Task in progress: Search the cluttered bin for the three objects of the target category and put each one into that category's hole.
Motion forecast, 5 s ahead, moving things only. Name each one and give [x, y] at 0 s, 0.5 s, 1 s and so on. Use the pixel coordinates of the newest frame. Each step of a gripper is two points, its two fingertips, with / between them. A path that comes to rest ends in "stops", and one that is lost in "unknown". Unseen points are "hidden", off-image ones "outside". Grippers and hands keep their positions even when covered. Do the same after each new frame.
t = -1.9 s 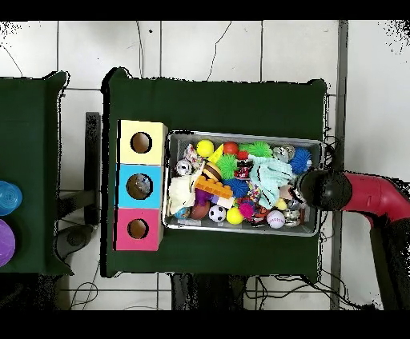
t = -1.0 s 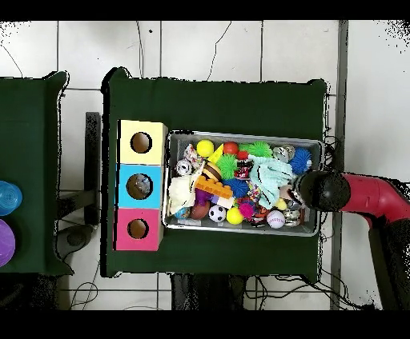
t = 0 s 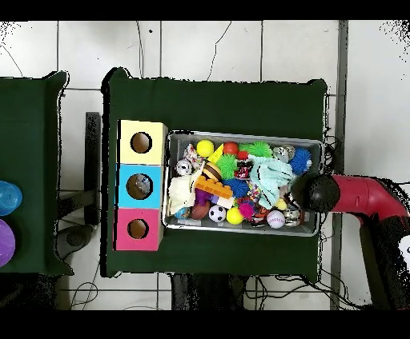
gripper: [293, 193]/[301, 183] [296, 205]/[304, 195] [297, 208]/[305, 199] [298, 209]/[305, 200] [304, 205]/[312, 197] [306, 199]/[315, 190] [297, 195]/[305, 186] [285, 195]/[292, 185] [279, 195]/[285, 185] [278, 195]/[283, 184] [288, 194]/[294, 184]

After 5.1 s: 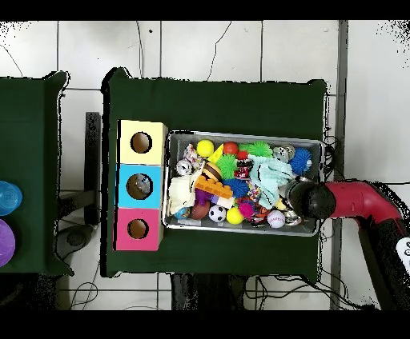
gripper: [289, 194]/[295, 184] [295, 195]/[301, 185] [296, 200]/[302, 190] [296, 203]/[302, 192] [301, 206]/[304, 201] [304, 206]/[304, 206] [304, 206]/[304, 206] [299, 202]/[299, 202] [292, 198]/[293, 196] [284, 200]/[289, 190] [281, 196]/[287, 186]

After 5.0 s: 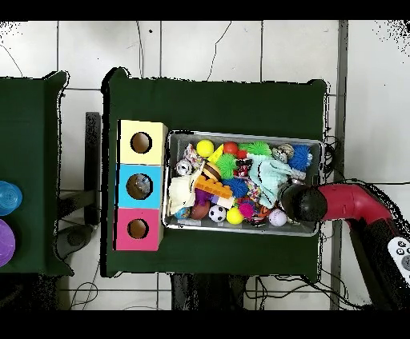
gripper: [281, 196]/[287, 186] [285, 190]/[291, 179] [298, 179]/[304, 168] [301, 172]/[308, 162] [297, 175]/[304, 165] [297, 189]/[304, 179] [304, 193]/[310, 183] [305, 192]/[312, 182] [302, 195]/[308, 185] [298, 198]/[304, 188] [296, 197]/[302, 188]

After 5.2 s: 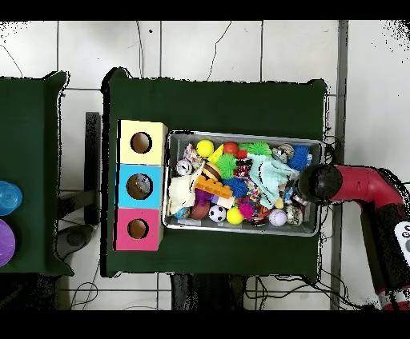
gripper: [296, 197]/[302, 188] [298, 196]/[304, 186] [300, 191]/[306, 181] [299, 188]/[305, 178] [299, 187]/[304, 177] [298, 187]/[303, 177] [298, 188]/[303, 178] [297, 189]/[302, 179] [296, 190]/[301, 180] [294, 192]/[300, 182] [294, 193]/[300, 184]

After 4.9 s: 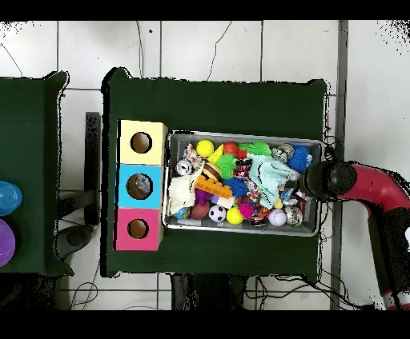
gripper: [294, 193]/[300, 183] [294, 194]/[299, 185] [294, 194]/[298, 188] [298, 193]/[299, 191] [294, 194]/[294, 194] [293, 197]/[293, 197] [287, 205]/[289, 201] [282, 209]/[287, 199] stops

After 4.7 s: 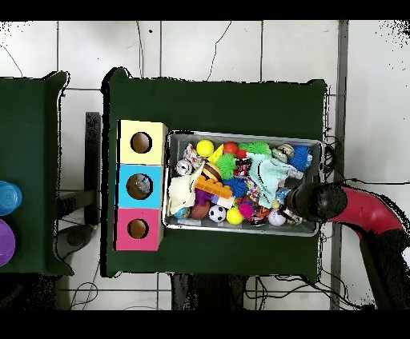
gripper: [282, 208]/[287, 199] [280, 207]/[287, 197] [278, 205]/[285, 196] [277, 204]/[284, 195] [276, 201]/[284, 192] [265, 199]/[273, 190] [250, 199]/[257, 189] [255, 200]/[261, 189] [275, 197]/[282, 186] [295, 189]/[302, 179] [305, 185]/[312, 176]

